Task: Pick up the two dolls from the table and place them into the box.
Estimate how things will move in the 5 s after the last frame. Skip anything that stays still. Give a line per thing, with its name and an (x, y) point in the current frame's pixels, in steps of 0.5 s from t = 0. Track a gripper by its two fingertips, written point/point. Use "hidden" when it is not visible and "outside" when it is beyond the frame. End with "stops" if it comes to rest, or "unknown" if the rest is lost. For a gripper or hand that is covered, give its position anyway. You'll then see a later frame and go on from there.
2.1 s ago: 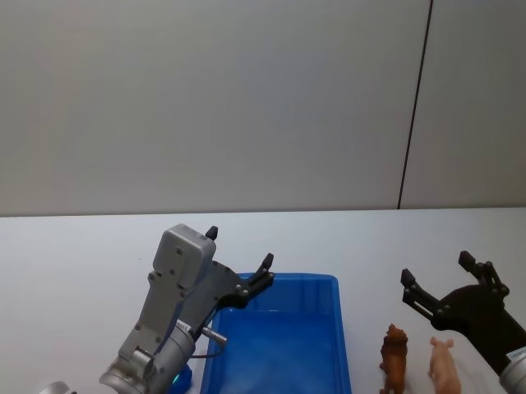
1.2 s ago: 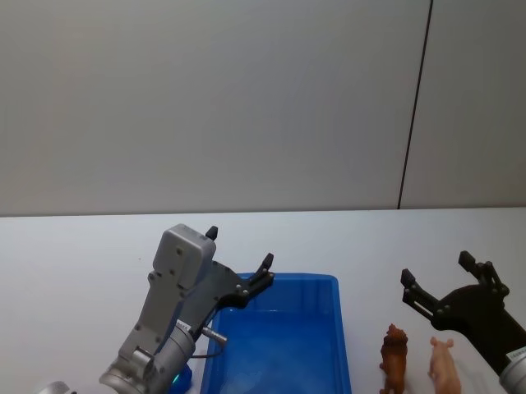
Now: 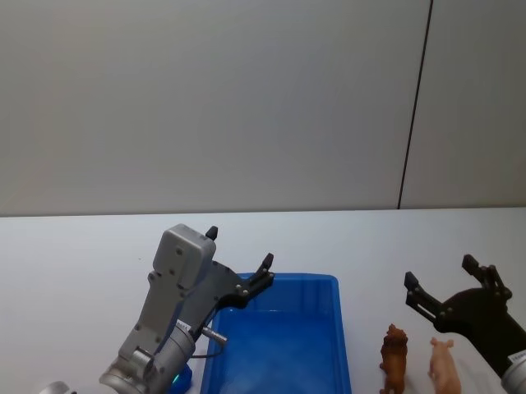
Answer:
pink toy pig: (445, 370) (445, 370) (445, 370) (446, 370) (447, 369) (448, 369) (449, 356) (423, 322) (365, 337) (302, 364) (251, 387)
robot's right gripper: (409, 278)/(463, 261) (425, 305)/(481, 290) (435, 338)/(492, 324) (432, 361)/(488, 347) (426, 375)/(478, 361) (436, 378)/(466, 371) (442, 371)/(464, 366) (417, 332)/(438, 326) (357, 314)/(377, 305) (298, 327)/(327, 310) (293, 330)/(340, 304)

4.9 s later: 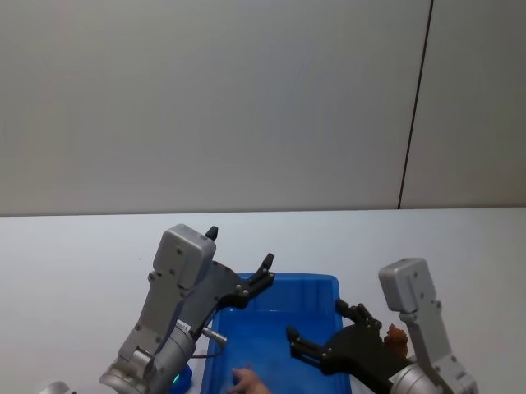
brown toy lion: (394, 360) (394, 360) (394, 360) (394, 360) (394, 360) (394, 360) (386, 347) (373, 326) (353, 315) (303, 345) (283, 356)
robot's right gripper: (289, 332)/(333, 306) (325, 322)/(375, 299) (366, 331)/(421, 312) (378, 355)/(434, 338) (371, 371)/(426, 356) (373, 374)/(418, 362) (386, 369)/(406, 365) (381, 350)/(400, 346) (346, 319)/(364, 313) (294, 318)/(320, 307) (294, 320)/(343, 301)

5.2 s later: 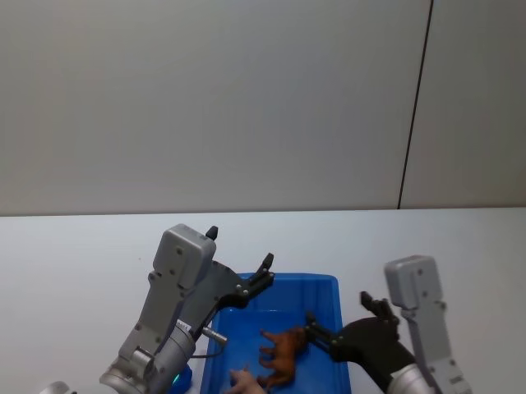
round blue toy: (174, 374) (174, 374) (174, 374) (174, 374) (174, 374) (174, 374) (174, 374) (174, 374) (173, 374) (172, 373) (167, 359)
robot's left gripper: (214, 231)/(266, 257) (214, 231)/(266, 257) (199, 237)/(252, 262) (156, 262)/(210, 282) (140, 291)/(192, 311) (142, 308)/(190, 331) (137, 322)/(183, 347) (141, 328)/(185, 354) (150, 334)/(192, 361) (159, 349)/(185, 367) (163, 349)/(176, 357)
robot's right gripper: (311, 316)/(363, 297) (356, 312)/(412, 296) (372, 312)/(430, 297) (377, 312)/(436, 297) stops

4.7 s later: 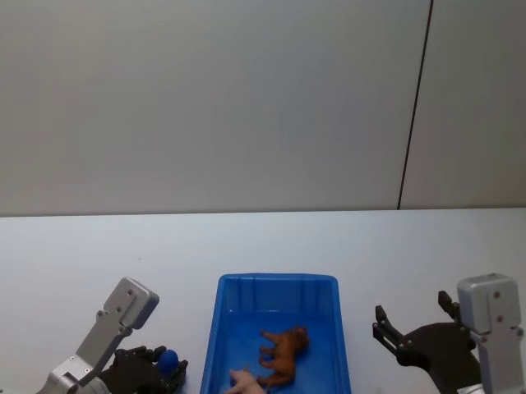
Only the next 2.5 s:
round blue toy: (168, 371) (167, 351) (179, 302) (229, 282) hidden hidden
robot's left gripper: (161, 352)/(180, 365) (163, 335)/(174, 342) (177, 287)/(186, 293) (228, 265)/(236, 271) (269, 255)/(297, 280) (277, 250)/(318, 287)

